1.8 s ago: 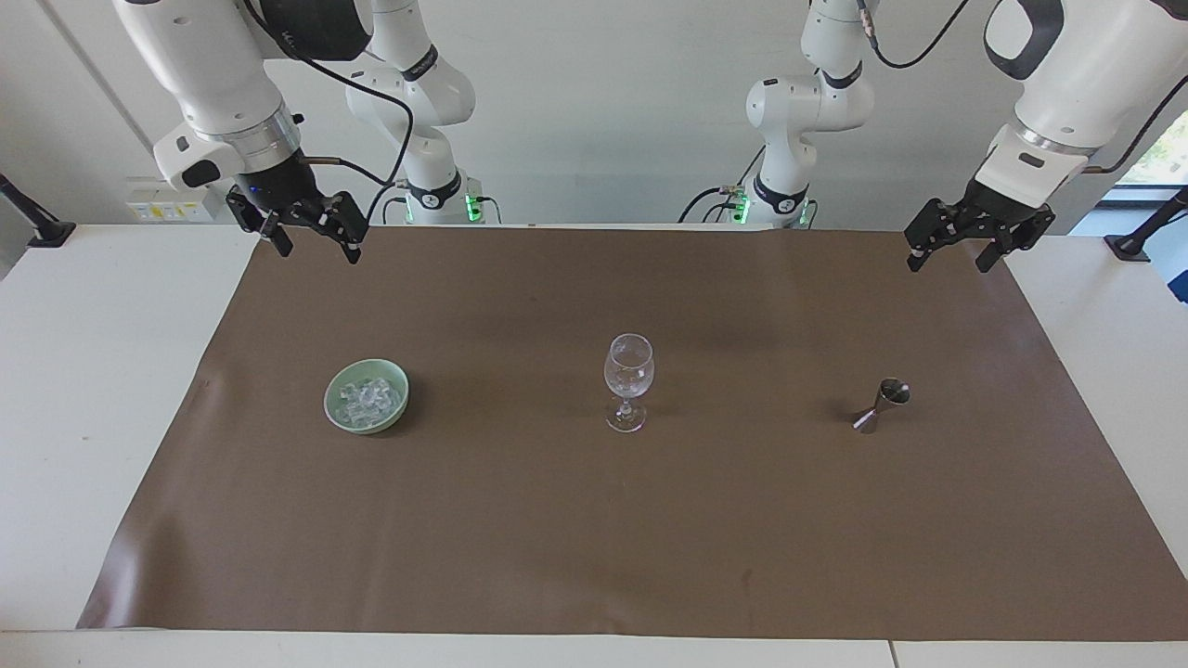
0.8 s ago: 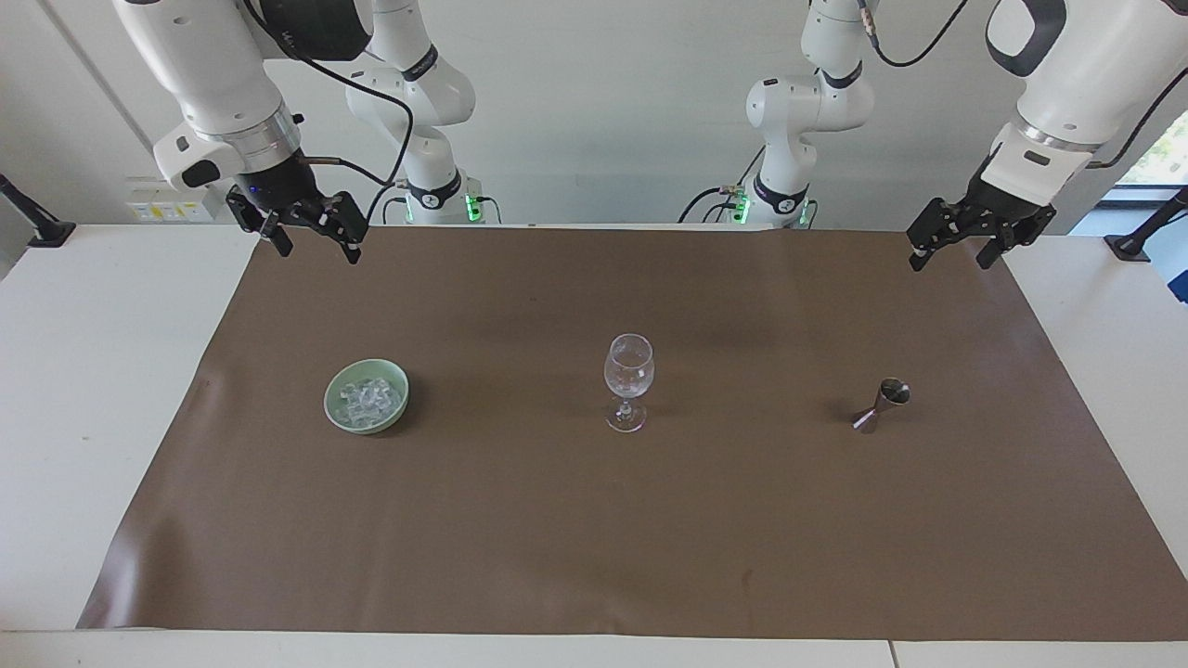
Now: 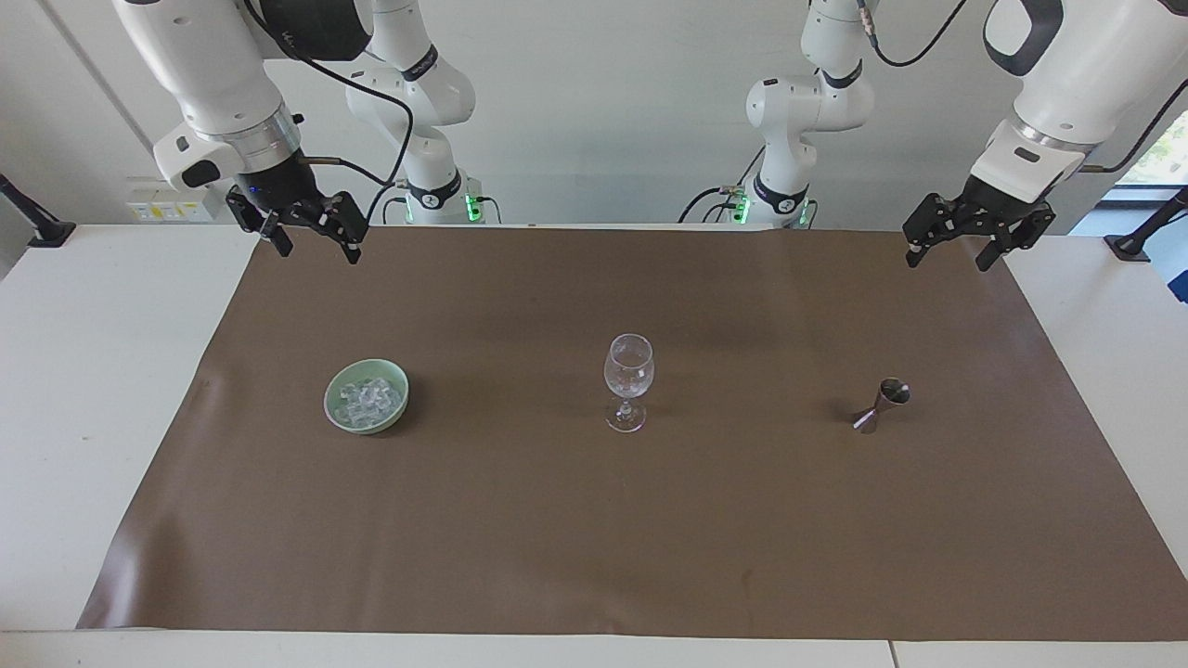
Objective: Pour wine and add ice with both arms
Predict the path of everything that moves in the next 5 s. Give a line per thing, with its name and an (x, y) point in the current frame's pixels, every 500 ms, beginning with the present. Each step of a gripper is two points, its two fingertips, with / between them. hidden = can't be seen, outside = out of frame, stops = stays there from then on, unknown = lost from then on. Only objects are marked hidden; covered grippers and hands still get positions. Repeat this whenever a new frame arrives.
robot's left gripper: (915, 262)/(980, 265) (916, 262)/(981, 265) (918, 253)/(984, 256) (918, 253)/(984, 256) (918, 252)/(983, 254) (916, 248)/(981, 251) (924, 282)/(987, 283) (934, 314)/(996, 313) (920, 347)/(977, 348) (948, 384)/(981, 373) (971, 409)/(970, 379)

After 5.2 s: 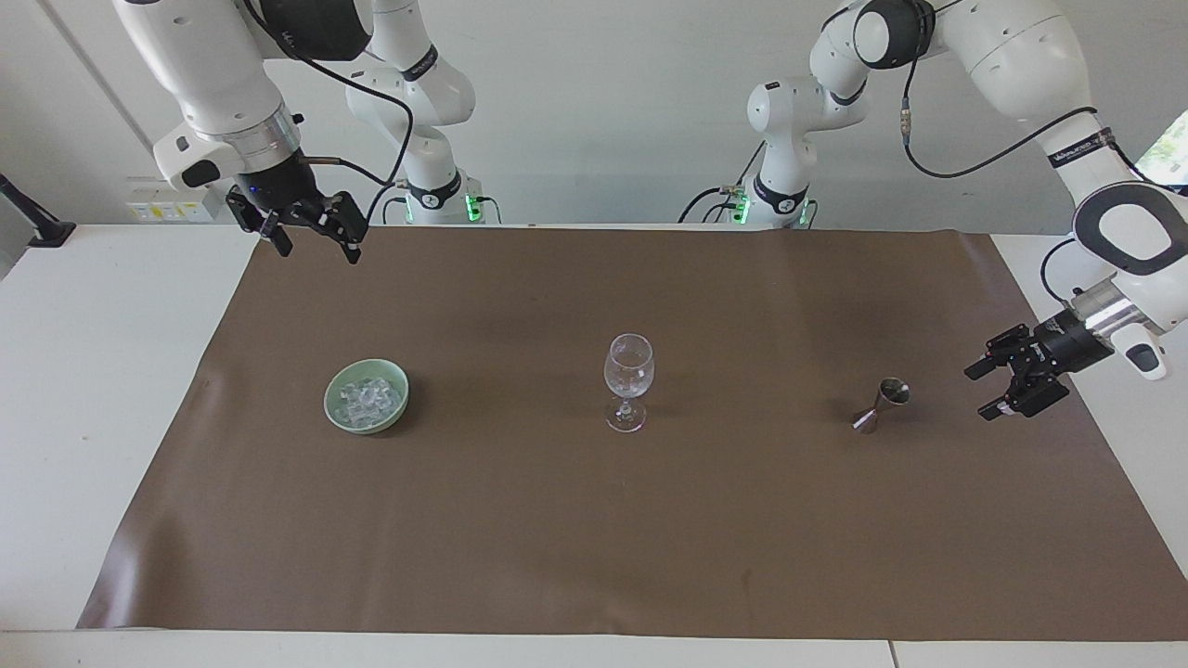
robot's left gripper: (985, 414)/(971, 378) (1006, 414)/(974, 369) (1005, 412)/(968, 364) (996, 413)/(958, 365) (961, 421)/(927, 374) (929, 428)/(898, 384) (910, 426)/(877, 383) (909, 428)/(873, 387) (903, 428)/(868, 389) (900, 428)/(868, 393) (892, 426)/(869, 400)

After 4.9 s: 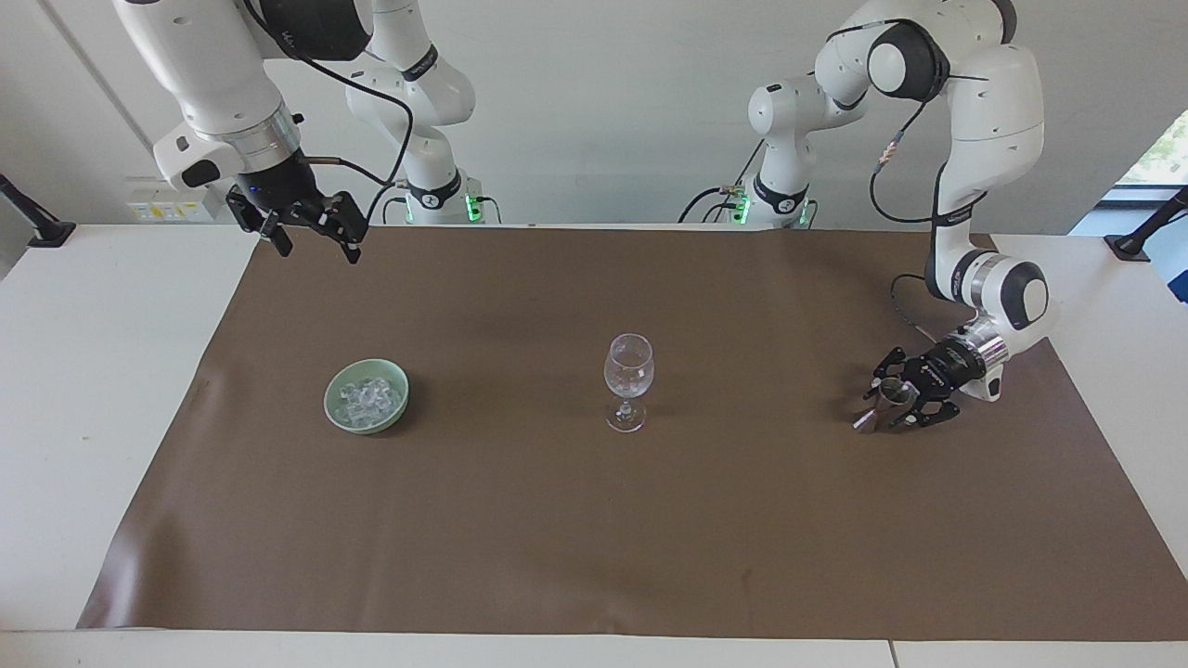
metal jigger: (882, 405) (885, 408) (895, 405) (911, 398) (898, 394) (852, 383) (785, 366) (713, 354) (693, 348) stops
robot's left gripper: (893, 426)/(868, 398) (883, 419)/(875, 410) (891, 419)/(883, 410) (911, 414)/(901, 405) (903, 410)/(892, 401) (860, 401)/(850, 391) (793, 382)/(782, 373) (718, 367)/(709, 360) (699, 361)/(691, 356) stops

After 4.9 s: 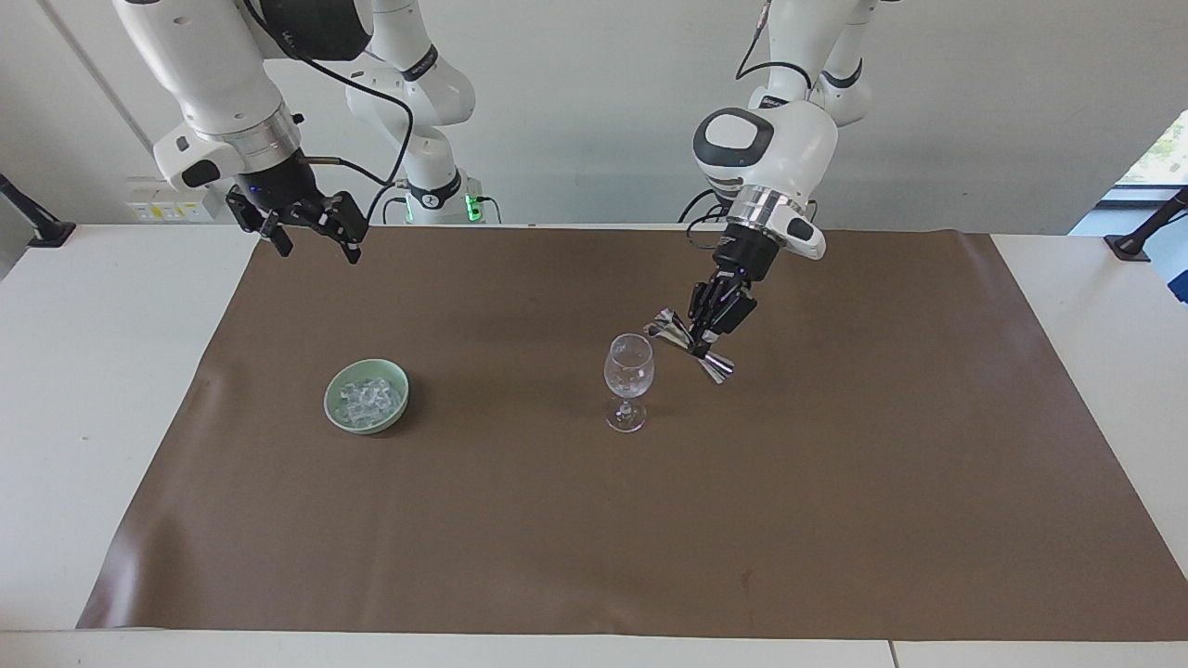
metal jigger: (689, 345) (684, 348) (678, 347) (681, 349) (683, 349) (679, 347) (676, 343) (672, 343) (670, 349) (686, 363) (722, 382)
robot's left gripper: (697, 356)/(691, 353) (691, 359)/(687, 358) (682, 356)/(679, 355) (686, 358)/(684, 357) (688, 358)/(688, 358) (683, 356)/(685, 357) (678, 352)/(682, 354) (674, 350)/(679, 353) (672, 357)/(675, 359) (689, 371)/(688, 370) (727, 395)/(723, 392)

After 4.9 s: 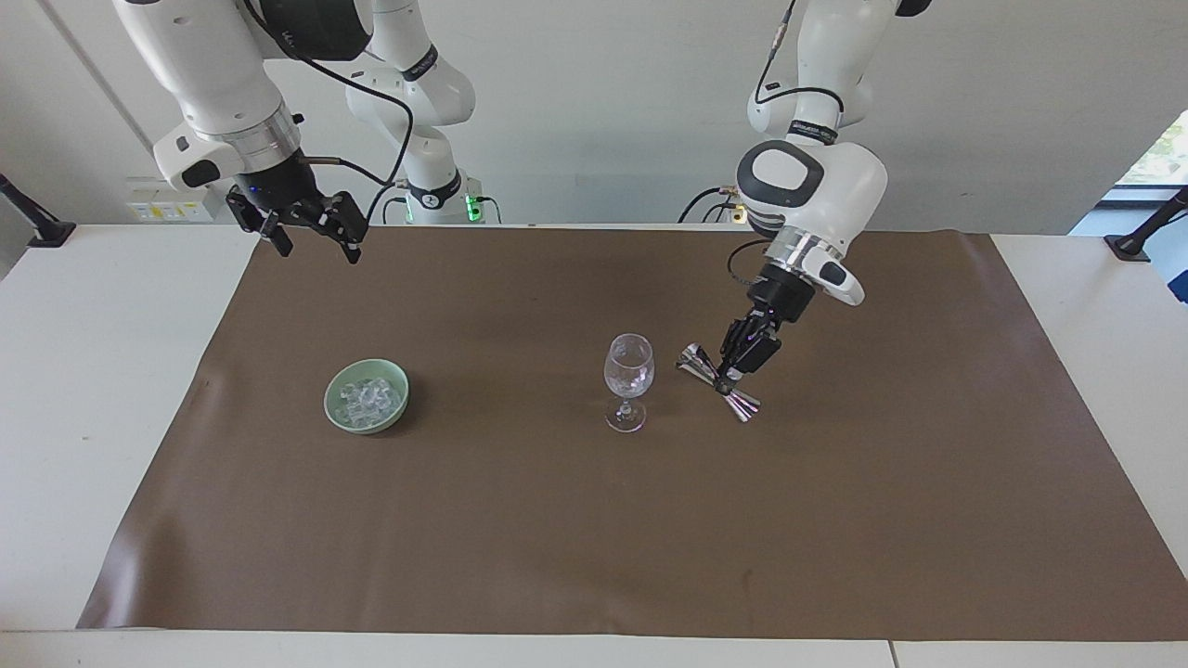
metal jigger: (716, 380) (759, 392) (781, 393) (822, 376) (834, 373) (891, 380) (896, 385) stops
robot's left gripper: (721, 392)/(717, 389) (763, 406)/(757, 400) (800, 403)/(793, 397) (827, 388)/(822, 380) (864, 387)/(859, 377) (889, 395)/(884, 385) (892, 401)/(886, 391) (898, 403)/(891, 393) (899, 405)/(891, 392) (946, 411)/(915, 367) (978, 398)/(949, 356)
robot's right gripper: (290, 251)/(353, 258) (290, 251)/(353, 258) (290, 251)/(353, 258) (290, 251)/(353, 258) (290, 251)/(353, 258) (289, 251)/(352, 258) (285, 256)/(349, 262) (306, 309)/(368, 309) (331, 350)/(389, 345) (338, 372)/(394, 368) (340, 395)/(394, 392)

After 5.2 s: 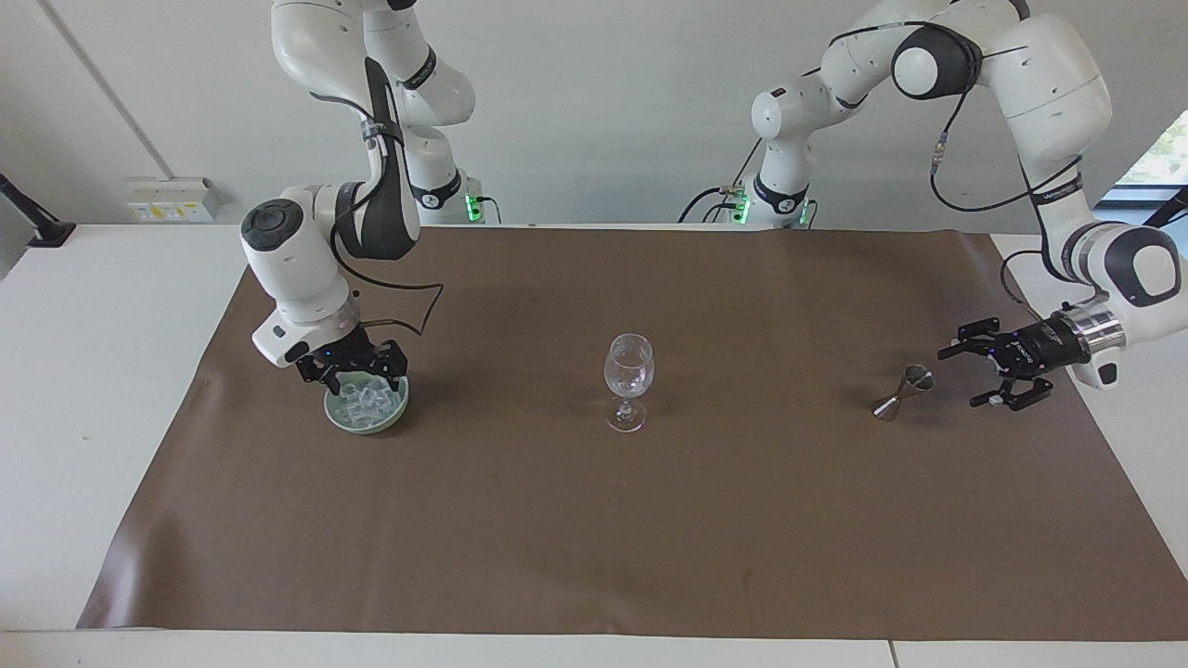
robot's left gripper: (993, 392)/(965, 350) (1007, 370)/(990, 335) (994, 327)/(999, 302) (968, 301)/(1010, 291) (945, 265)/(1008, 261) (946, 240)/(1007, 237) (944, 236)/(1004, 233) (955, 214)/(1017, 211) (953, 207)/(1014, 204) (950, 246)/(1010, 242) (941, 281)/(1003, 280)
robot's right gripper: (342, 396)/(393, 393) (345, 393)/(389, 391) (343, 393)/(380, 392) (345, 394)/(378, 392) (347, 397)/(380, 395) (347, 401)/(379, 400) (349, 402)/(379, 400) (357, 402)/(374, 401) (359, 401)/(372, 401) (348, 396)/(361, 396) (364, 376)/(379, 377)

